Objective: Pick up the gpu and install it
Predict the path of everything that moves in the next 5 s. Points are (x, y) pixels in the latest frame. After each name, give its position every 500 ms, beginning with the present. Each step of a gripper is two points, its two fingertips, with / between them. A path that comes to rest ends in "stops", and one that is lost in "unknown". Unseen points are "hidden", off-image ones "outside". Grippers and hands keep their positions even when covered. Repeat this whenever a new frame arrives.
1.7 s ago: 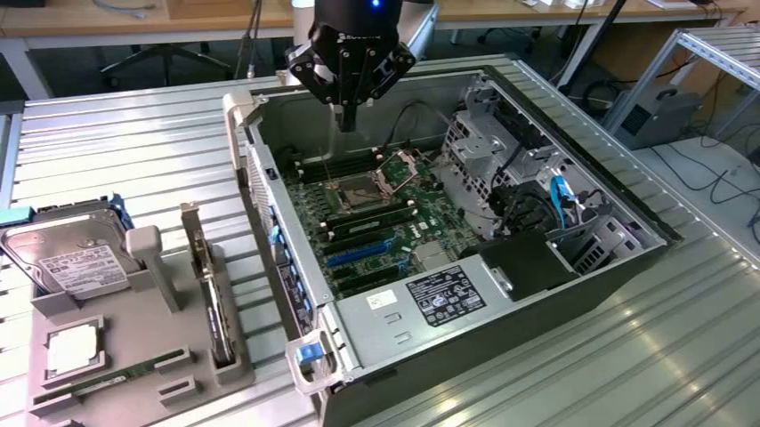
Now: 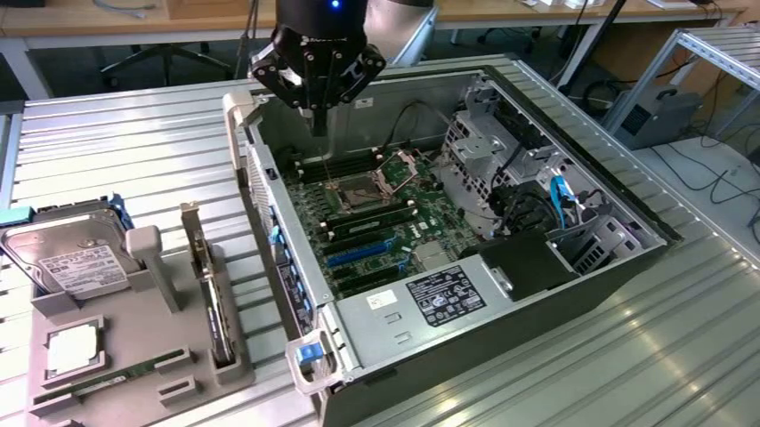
gripper: (315, 126)/(314, 127) (296, 130)/(295, 130) (267, 135)/(267, 135) (240, 139)/(239, 139) (217, 143)/(216, 143) (186, 149)/(186, 149) (174, 151)/(173, 151) (174, 156)/(173, 157) (175, 170)/(174, 170) (178, 187)/(177, 187) (181, 203)/(180, 203)

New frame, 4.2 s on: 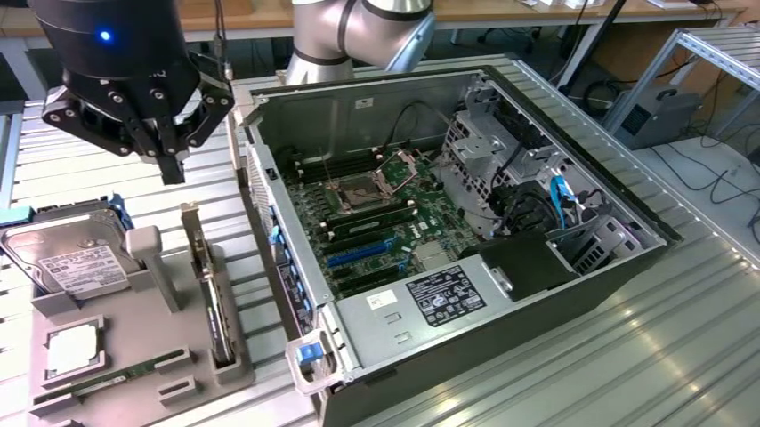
gripper: (176, 177)/(176, 177) (179, 192)/(178, 192) (182, 210)/(182, 210) (184, 217)/(183, 217) (184, 220)/(183, 220) (184, 221)/(183, 221) (184, 221)/(183, 221) (184, 221)/(183, 221) (196, 219)/(171, 223) (201, 220)/(168, 227) (203, 227)/(171, 233)

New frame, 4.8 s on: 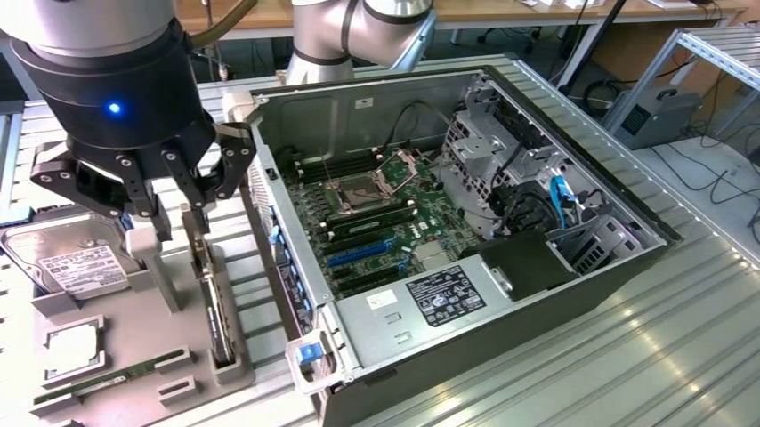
gripper: (203, 225)/(170, 231) (205, 233)/(174, 239) (208, 241)/(177, 247) (210, 247)/(180, 253) (214, 259)/(185, 265) (217, 270)/(190, 276) (218, 272)/(191, 279) (223, 275)/(189, 283) (226, 283)/(192, 291) (229, 293)/(197, 300) (229, 295)/(198, 303)

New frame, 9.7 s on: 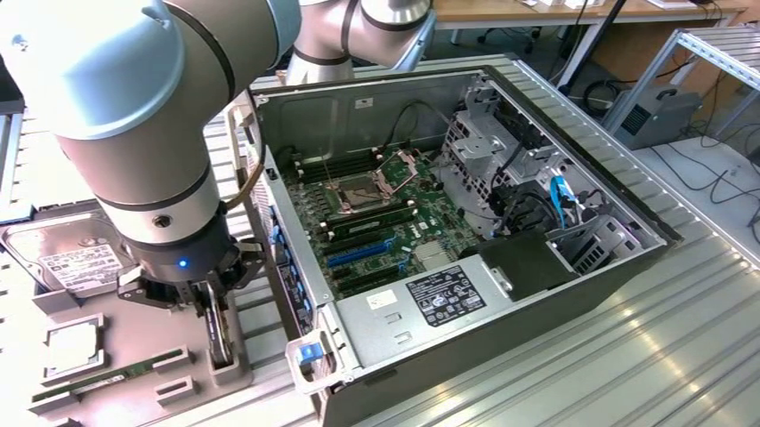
graphics card: (208, 294) (204, 285) (200, 276) (197, 266) (192, 252) (186, 236) (180, 217) (173, 199) (172, 195) (171, 191) (195, 189)
gripper: (222, 297)/(205, 302) (219, 288)/(202, 293) (215, 277)/(197, 282) (210, 262)/(190, 267) (202, 239)/(181, 244) (197, 224)/(175, 229) (191, 208)/(168, 213) (187, 195)/(162, 200) (186, 194)/(162, 199) (187, 189)/(163, 194) (203, 186)/(179, 191)

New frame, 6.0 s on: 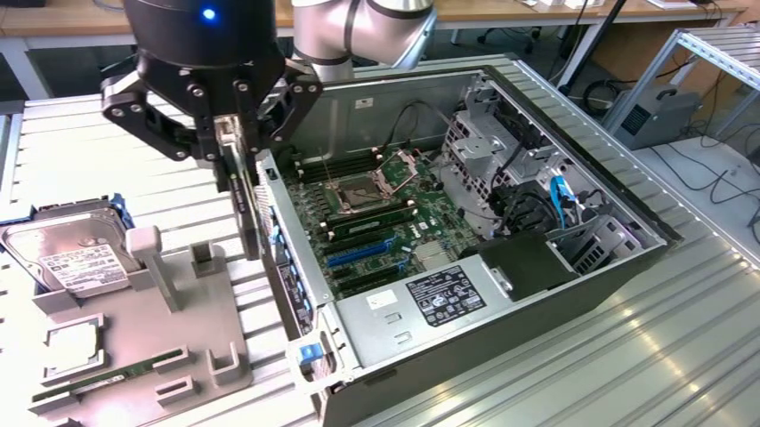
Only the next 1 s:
graphics card: (242, 186) (280, 180) (318, 174)
gripper: (252, 176)/(230, 180) (286, 169)/(265, 173) (331, 160)/(311, 163)

